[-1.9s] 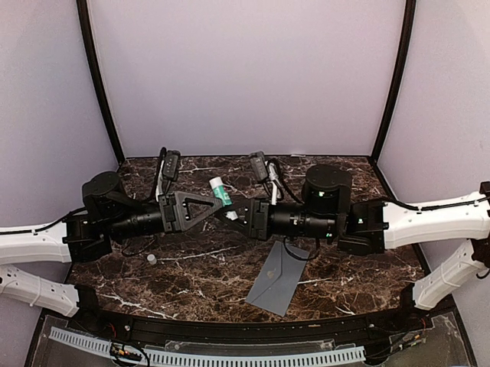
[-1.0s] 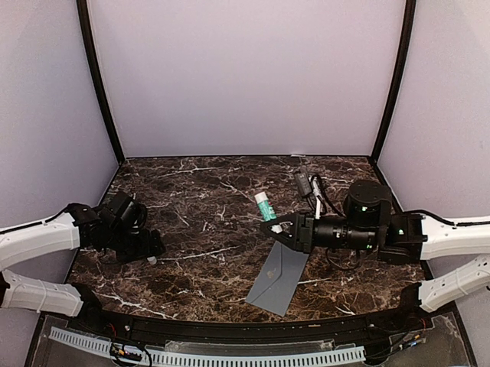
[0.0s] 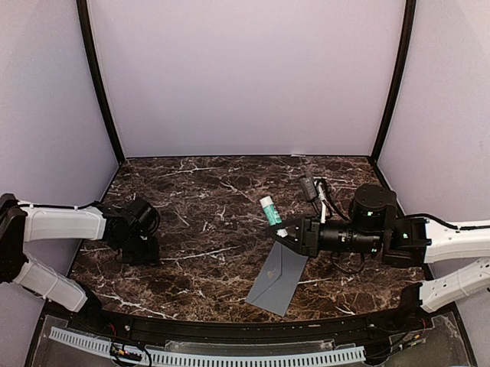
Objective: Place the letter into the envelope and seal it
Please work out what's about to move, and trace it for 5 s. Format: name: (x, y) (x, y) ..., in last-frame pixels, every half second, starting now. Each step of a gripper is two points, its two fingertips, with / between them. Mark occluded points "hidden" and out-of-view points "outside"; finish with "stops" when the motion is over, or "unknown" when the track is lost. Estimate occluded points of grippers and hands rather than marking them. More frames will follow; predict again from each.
green and white glue stick: (273, 216) (273, 218) (272, 220) (276, 230) (257, 245) (249, 249) (246, 249) (245, 249) (243, 252) (247, 248) (246, 247)
small white cap: hidden hidden (151, 257) (163, 228) (189, 218) (206, 222) (217, 228) stops
robot's left gripper: (145, 261)/(158, 259) (147, 258)/(157, 257) (148, 257)/(155, 257) (160, 230)/(166, 228) (189, 209)/(189, 208) (212, 220)/(210, 219) (220, 223)/(217, 223) (222, 229)/(220, 228) (222, 229)/(219, 228) (220, 226)/(218, 226) (220, 225)/(218, 224)
robot's right gripper: (268, 230)/(270, 229) (266, 233)/(269, 231) (266, 233)/(269, 232) (272, 245)/(273, 242) (259, 263)/(259, 259) (245, 270)/(246, 266) (243, 269)/(243, 264) (243, 269)/(243, 264) (241, 272)/(241, 268) (246, 266)/(246, 262) (244, 267)/(243, 263)

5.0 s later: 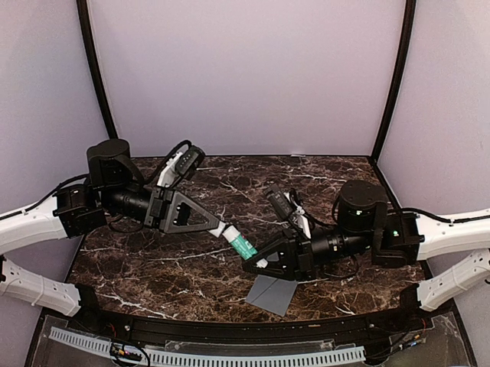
green and white glue stick: (246, 247) (244, 250) (240, 254) (239, 259) (240, 260) (241, 263) (243, 271) (246, 275) (250, 277) (227, 245) (196, 233)
small white cap: (218, 229) (219, 231) (218, 236) (220, 244) (224, 246) (226, 251) (228, 259) (232, 263) (235, 264) (216, 237) hidden
robot's left gripper: (220, 225)/(218, 224) (222, 226)/(219, 226) (221, 232)/(219, 232) (222, 238)/(221, 238) (227, 243)/(226, 243) (229, 249)/(228, 250) (232, 258)/(232, 259) (236, 260)/(235, 261) (238, 259)/(238, 261) (209, 229)/(214, 230) (161, 214)/(168, 214)
robot's right gripper: (243, 267)/(243, 263) (240, 270)/(240, 265) (237, 272)/(238, 268) (237, 273)/(238, 270) (239, 273)/(240, 269) (239, 276)/(240, 273) (241, 285)/(242, 282) (244, 287)/(245, 283) (244, 265)/(244, 255) (257, 236)/(265, 224) (274, 216)/(291, 212)

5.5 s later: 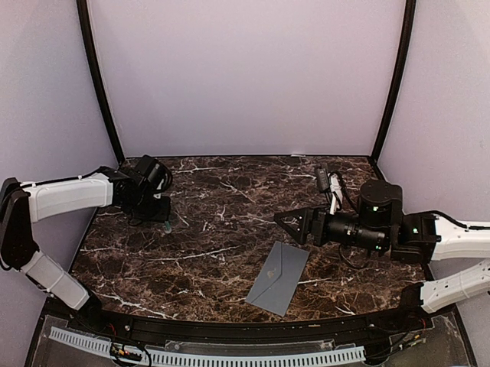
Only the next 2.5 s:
robot's left gripper: (159, 215)/(166, 215) (158, 217)/(170, 218) (153, 210)/(179, 211) (129, 196)/(149, 187) (91, 207)/(109, 193) (97, 206)/(119, 199)
robot's right gripper: (276, 216)/(294, 212) (276, 216)/(294, 213) (272, 219)/(294, 215) (305, 189)/(329, 193) (364, 183)/(386, 192) (377, 201)/(402, 207)

